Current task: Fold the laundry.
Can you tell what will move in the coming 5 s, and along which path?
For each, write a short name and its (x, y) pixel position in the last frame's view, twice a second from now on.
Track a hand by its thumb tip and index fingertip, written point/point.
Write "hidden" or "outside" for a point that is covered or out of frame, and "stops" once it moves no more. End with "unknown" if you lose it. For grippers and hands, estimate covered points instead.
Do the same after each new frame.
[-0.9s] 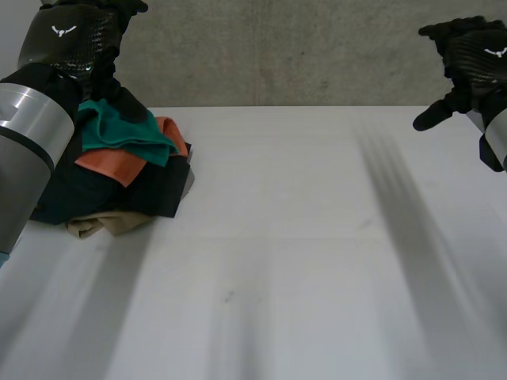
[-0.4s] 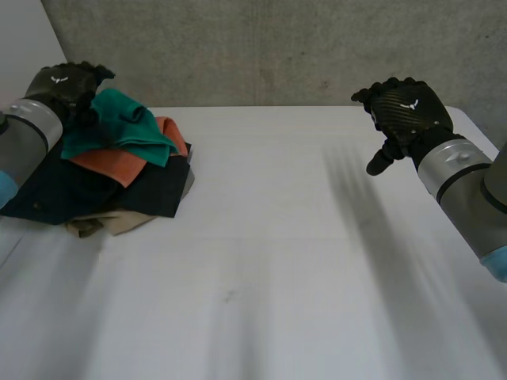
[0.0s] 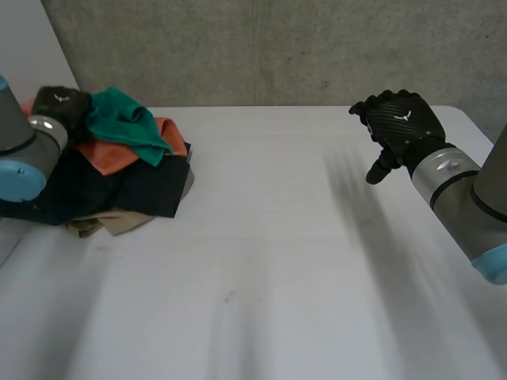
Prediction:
green towel: (125, 127) (202, 79) (255, 228) (257, 227) (264, 226) (275, 223) (280, 217) (285, 211) (274, 220) (273, 227) (313, 222)
orange towel: (109, 138) (139, 119) (151, 202) (145, 194) (126, 171) (102, 142) (101, 141) stops
left robot hand: (89, 135)/(97, 109) (153, 45)/(162, 20) (227, 185)/(265, 112) (168, 182)/(193, 143) (115, 162)/(130, 127) (109, 147)/(123, 94) (160, 181)/(176, 141) (212, 215)/(230, 188) (180, 241)/(196, 202) (157, 261)/(173, 211) (175, 250)/(193, 196)
right robot hand: (370, 180)/(351, 111) (385, 166)/(368, 95) (374, 175)/(356, 105) (327, 199)/(315, 160) (312, 210)/(302, 188) (338, 200)/(327, 180) (355, 192)/(345, 176) (372, 184)/(363, 172) (375, 222)/(364, 195) (379, 238)/(366, 201) (386, 165)/(377, 137)

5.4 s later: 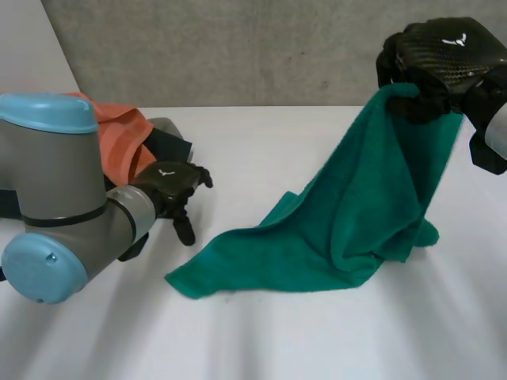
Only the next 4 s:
green towel: (345, 218) (331, 206) (313, 76) (312, 127) (315, 175) (315, 164) (303, 45) (297, 177) (295, 174)
left robot hand: (189, 241)/(210, 184) (191, 228)/(202, 200) outside (198, 161)/(208, 139) (190, 162)/(202, 141) (182, 163)/(196, 144) outside (172, 213)/(183, 193) (168, 215)/(180, 196)
right robot hand: (392, 107)/(385, 85) (434, 90)/(426, 71) outside (432, 161)/(426, 146) (452, 163)/(444, 149) (472, 165)/(462, 152) outside (446, 198)/(433, 181) (461, 205)/(448, 190)

